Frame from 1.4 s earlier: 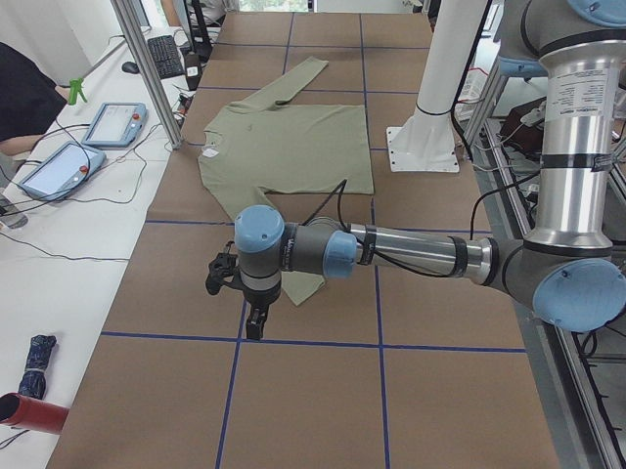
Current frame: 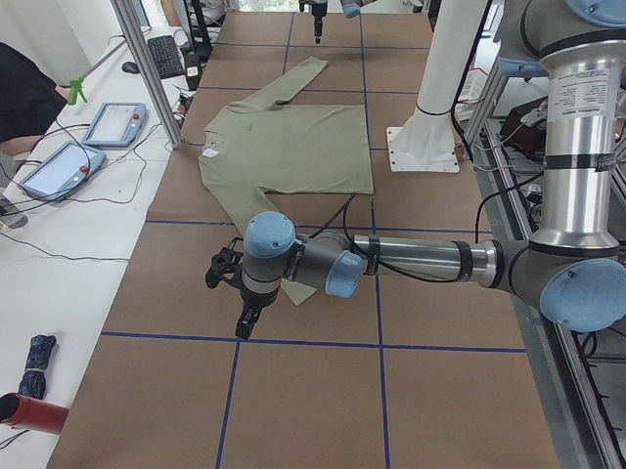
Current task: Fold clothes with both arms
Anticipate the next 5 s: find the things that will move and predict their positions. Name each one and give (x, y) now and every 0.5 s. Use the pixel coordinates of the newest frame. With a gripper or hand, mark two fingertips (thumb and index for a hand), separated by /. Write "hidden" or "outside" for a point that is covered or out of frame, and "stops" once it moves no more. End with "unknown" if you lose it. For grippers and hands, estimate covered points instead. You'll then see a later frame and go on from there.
person's left hand: (66, 88)/(70, 93) (65, 88)/(70, 92) (65, 88)/(69, 92) (65, 88)/(69, 92) (65, 88)/(70, 93) (66, 89)/(71, 94) (66, 88)/(71, 93) (66, 87)/(71, 92) (80, 83)/(87, 84) (95, 79)/(103, 76) (94, 79)/(101, 76)
person's right hand: outside outside outside (47, 118)/(55, 121) (48, 119)/(55, 122) (49, 121)/(56, 122) (49, 121)/(56, 122) (49, 121)/(56, 122) (55, 119)/(63, 122) (61, 117)/(70, 122) (60, 117)/(70, 123)
robot's right gripper: (318, 46)/(317, 39) (317, 59)/(317, 51) (315, 64)/(315, 56) (318, 65)/(318, 57) (319, 65)/(318, 60) (318, 63)/(318, 63) (313, 63)/(312, 62) (288, 65)/(288, 65) (263, 70)/(263, 69) (245, 86)/(245, 86) (267, 130)/(267, 130)

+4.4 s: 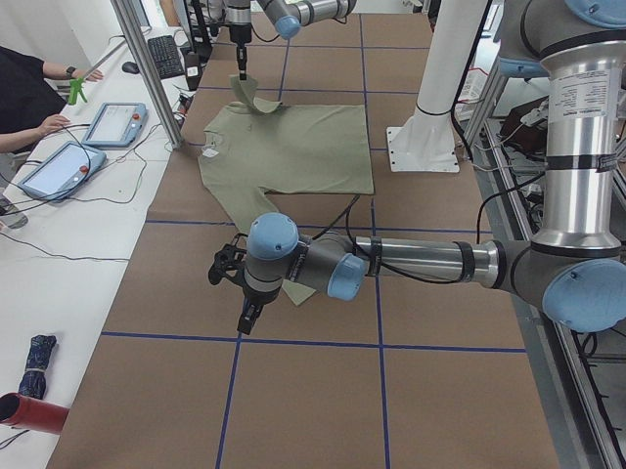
robot's left gripper: (248, 327)/(264, 295) (249, 328)/(265, 296) (249, 330)/(265, 298) (247, 330)/(263, 298) (248, 334)/(264, 301) (251, 324)/(261, 291) (273, 312)/(276, 281) (293, 295)/(289, 267) (309, 293)/(301, 269) (308, 304)/(300, 280) (308, 304)/(299, 282)
robot's right gripper: (244, 82)/(244, 82) (265, 127)/(265, 126) (275, 143)/(274, 143) (278, 158)/(277, 156) (276, 162)/(273, 155) (272, 149)/(272, 139) (267, 114)/(270, 103) (272, 79)/(273, 68) (282, 60)/(281, 49) stops

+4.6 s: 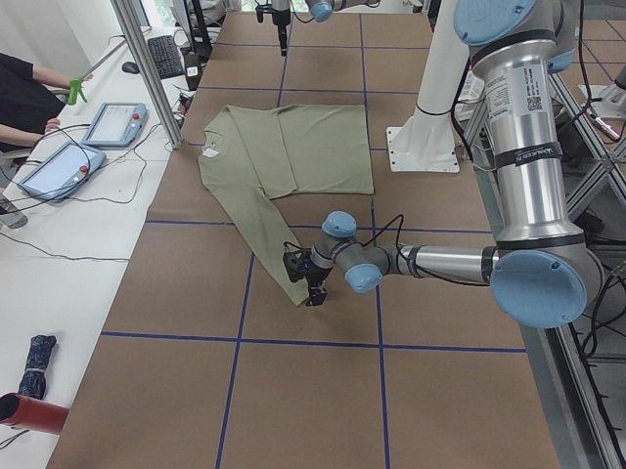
olive green long-sleeve shirt: (278, 164) (278, 164) (278, 164) (278, 164) (278, 164) (278, 164) (278, 162) (279, 160) (281, 155) (284, 150) (286, 148)
person's left hand: (84, 82)/(93, 77) (84, 83)/(92, 77) (83, 83)/(92, 77) (83, 83)/(92, 77) (80, 84)/(88, 80) (76, 86)/(83, 82) (62, 89)/(70, 85) (49, 91)/(57, 88) stops
robot's left gripper: (308, 305)/(299, 281) (307, 303)/(299, 282) (307, 302)/(300, 284) (308, 302)/(301, 283) (308, 298)/(303, 286) (306, 286)/(305, 285) (309, 252)/(309, 251) (273, 204)/(272, 203) (230, 154)/(230, 153) (253, 95)/(253, 94) (281, 91)/(281, 91)
robot's right gripper: (285, 57)/(283, 47) (285, 56)/(284, 46) (285, 56)/(284, 46) (285, 56)/(284, 46) (285, 56)/(284, 46) (285, 56)/(284, 46) (287, 53)/(286, 43) (300, 47)/(299, 37) (305, 45)/(305, 36) stops

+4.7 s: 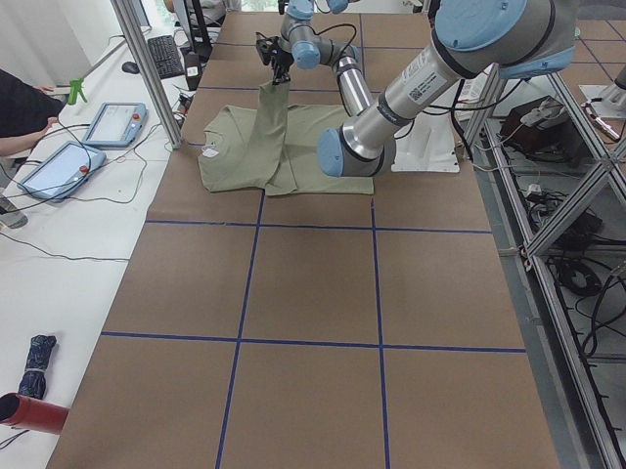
robot's left gripper: (273, 85)/(273, 85) (282, 94)/(282, 94) (298, 93)/(295, 87) (302, 105)/(295, 88) (300, 120)/(295, 102) (307, 147)/(307, 129) (314, 151)/(316, 132) stops
robot's right gripper: (305, 47)/(306, 37) (304, 48)/(305, 38) (303, 49)/(303, 39) (301, 50)/(302, 40) (302, 58)/(304, 49) (323, 83)/(325, 74) (347, 103)/(349, 92) (357, 111)/(358, 99) (361, 113)/(362, 102) (363, 114)/(363, 104) (364, 113)/(364, 107)

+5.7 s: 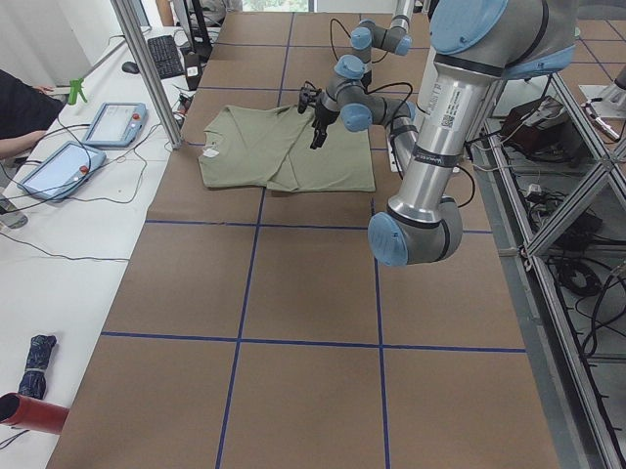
robot's left gripper: (312, 149)/(314, 129) (331, 160)/(329, 141) (362, 178)/(356, 161) (363, 191)/(357, 176) (365, 193)/(359, 179) (369, 193)/(364, 180) (370, 191)/(366, 182) (368, 189)/(367, 186) (368, 187)/(368, 187) (370, 192)/(367, 183) (373, 195)/(366, 179)
robot's right gripper: (364, 110)/(364, 109) (363, 106)/(363, 105) (359, 100)/(359, 99) stops

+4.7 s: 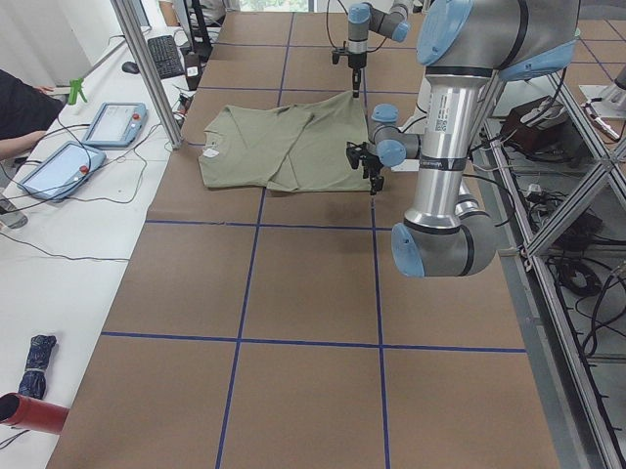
olive green long-sleeve shirt: (290, 147) (290, 147) (290, 147) (290, 145) (290, 143) (305, 143) (326, 143) (315, 146) (304, 149) (293, 152) (291, 153)
robot's left gripper: (372, 195)/(366, 180) (373, 196)/(366, 181) (372, 194)/(368, 185) (371, 188)/(370, 188) (374, 175)/(374, 175) (392, 154)/(392, 153) (412, 144)/(412, 143) (386, 142)/(386, 141) (334, 150)/(334, 149) (293, 159)/(292, 158) (270, 174)/(270, 174)
robot's right gripper: (356, 98)/(357, 98) (356, 98)/(356, 98) (356, 98)/(356, 98) (356, 97)/(356, 97) (356, 94)/(356, 94) (366, 82)/(366, 82) (383, 68)/(383, 67) (356, 72)/(356, 71) (314, 71)/(314, 71) (287, 81)/(287, 81) (268, 93)/(268, 92)

